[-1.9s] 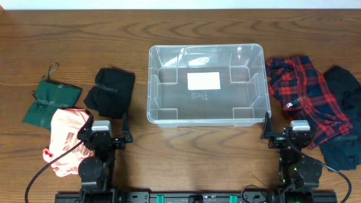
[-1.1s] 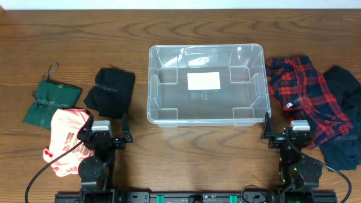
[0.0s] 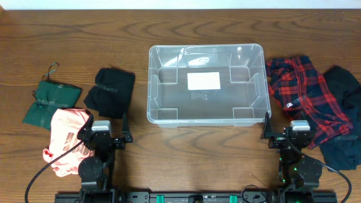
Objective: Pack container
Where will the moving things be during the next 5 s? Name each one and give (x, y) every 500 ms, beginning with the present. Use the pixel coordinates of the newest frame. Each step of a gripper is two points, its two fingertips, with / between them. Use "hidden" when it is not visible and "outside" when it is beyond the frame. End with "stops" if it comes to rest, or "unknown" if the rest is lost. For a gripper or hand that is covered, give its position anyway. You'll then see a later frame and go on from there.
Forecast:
red plaid garment: (306, 99) (306, 99) (306, 99) (306, 99) (306, 99) (306, 99) (306, 99) (305, 99) (305, 90) (266, 91) (226, 92)
robot's left gripper: (94, 115)/(124, 114) (94, 116)/(124, 114) (90, 109)/(120, 104) (99, 105)/(129, 102) (103, 104)/(132, 102) stops
robot's right gripper: (267, 112)/(299, 113) (268, 112)/(299, 113) (277, 115)/(310, 118) (282, 107)/(316, 111) (300, 102)/(335, 109) (293, 109)/(325, 110) (283, 114)/(311, 109) (293, 113)/(300, 111) (310, 92)/(310, 92) (289, 59)/(290, 58) (225, 74)/(226, 73)

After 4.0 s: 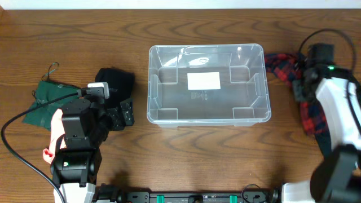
red plaid garment: (305, 90) (266, 91) (226, 92) (204, 93) stops
folded dark navy garment: (339, 144) (339, 144) (339, 144) (339, 144) (339, 144) (339, 144) (339, 144) (339, 144) (339, 143) (331, 137) (289, 111)
robot's right gripper: (310, 92)/(310, 92) (289, 59)/(290, 58) (225, 74)/(226, 73) (209, 92)/(231, 74) (310, 67)/(351, 74) (316, 126)/(347, 140) (310, 137)/(338, 150) (318, 141)/(331, 148) (319, 137)/(335, 146) (326, 141)/(326, 141) (325, 81)/(325, 81)

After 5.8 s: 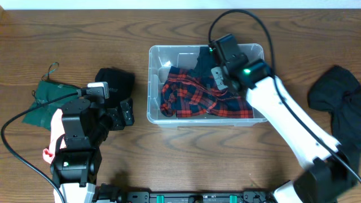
folded dark navy garment: (221, 69) (218, 77) (218, 79) (218, 80) (218, 80) (218, 80) (218, 80) (218, 80) (218, 80) (218, 80) hidden
large black garment: (340, 107) (340, 107) (340, 107) (340, 107) (340, 107) (340, 107) (341, 106) (338, 95) (305, 80) (228, 61) (213, 75)
robot's right gripper: (230, 68)/(230, 68) (212, 73)/(223, 66) (213, 69)/(213, 69) (207, 88)/(208, 88) (317, 60)/(344, 66) (314, 102)/(342, 104) (325, 112)/(349, 114) (344, 113)/(345, 113) (322, 58)/(324, 58) (236, 70)/(237, 70) (221, 87)/(222, 86)

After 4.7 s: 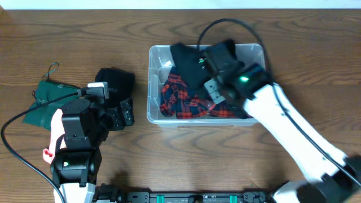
large black garment: (213, 74) (213, 76) (209, 82) stops
small folded black garment: (111, 92) (111, 92) (111, 92) (111, 92) (111, 92) (111, 92) (110, 93) (122, 91) (152, 82) (176, 75) (176, 75)
robot's left gripper: (102, 102)/(131, 100) (102, 102)/(131, 100) (102, 102)/(131, 100) (102, 102)/(131, 100) (94, 111)/(122, 104) (87, 97)/(113, 88) (106, 101)/(118, 99) (105, 90)/(107, 90) (152, 67)/(154, 67) (175, 80)/(177, 80) (179, 85)/(181, 84)
robot's right gripper: (223, 83)/(224, 83) (215, 86)/(226, 80) (221, 55)/(228, 53) (198, 87)/(202, 87) (215, 71)/(237, 68) (268, 66)/(294, 70) (271, 69)/(292, 72) (306, 68)/(329, 74) (329, 73)/(355, 83) (326, 73)/(351, 82) (325, 73)/(350, 82)

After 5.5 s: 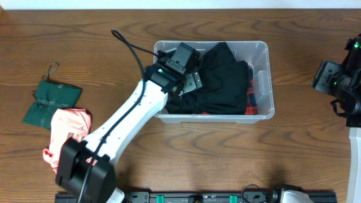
pink shirt: (69, 142) (69, 142) (69, 142) (69, 142) (69, 142) (75, 133) (86, 116) (96, 100) (148, 73) (211, 62) (229, 70)
robot's left gripper: (168, 87)/(193, 79) (180, 63)/(181, 63) (178, 77)/(179, 77) (104, 75)/(137, 68) (53, 135)/(80, 116) (66, 145)/(91, 132) (74, 143)/(80, 140) (83, 121)/(85, 120) (139, 70)/(141, 70) (226, 68)/(228, 68) (232, 77)/(233, 77)
robot's right gripper: (325, 72)/(350, 82) (322, 72)/(347, 81) (321, 72)/(346, 81) (321, 72)/(346, 81) (321, 72)/(346, 81) (321, 72)/(346, 81) (321, 72)/(346, 81) (321, 72)/(346, 81) (321, 72)/(346, 81) (320, 72)/(346, 81) (318, 72)/(343, 80)

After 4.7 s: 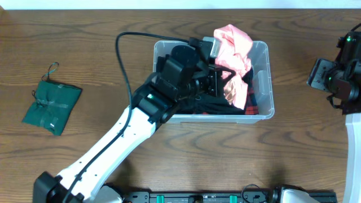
clear plastic bin: (212, 81) (212, 81) (212, 81) (212, 81) (212, 81) (212, 81) (212, 81) (210, 83) (203, 91) stops
red plaid garment: (211, 91) (211, 91) (211, 91) (211, 91) (211, 91) (211, 91) (211, 91) (209, 92) (204, 100) stops
large black garment: (206, 82) (206, 82) (206, 82) (206, 82) (206, 82) (206, 82) (206, 82) (203, 85) (196, 94) stops
small folded black garment: (175, 78) (175, 78) (175, 78) (175, 78) (175, 78) (175, 78) (175, 78) (172, 82) (164, 94) stops
pink shirt: (232, 64) (224, 72) (208, 68) (205, 55) (207, 66) (209, 75) (210, 75) (206, 78) (196, 82) stops
robot's left gripper: (232, 72)/(234, 72) (214, 77)/(215, 77) (205, 77)/(206, 77) (196, 59)/(198, 59) (198, 75)/(200, 74) (204, 79)/(220, 75) (205, 43)/(216, 44) (195, 70)/(199, 70) (184, 71)/(193, 70) (78, 68)/(93, 61) (45, 101)/(57, 94)

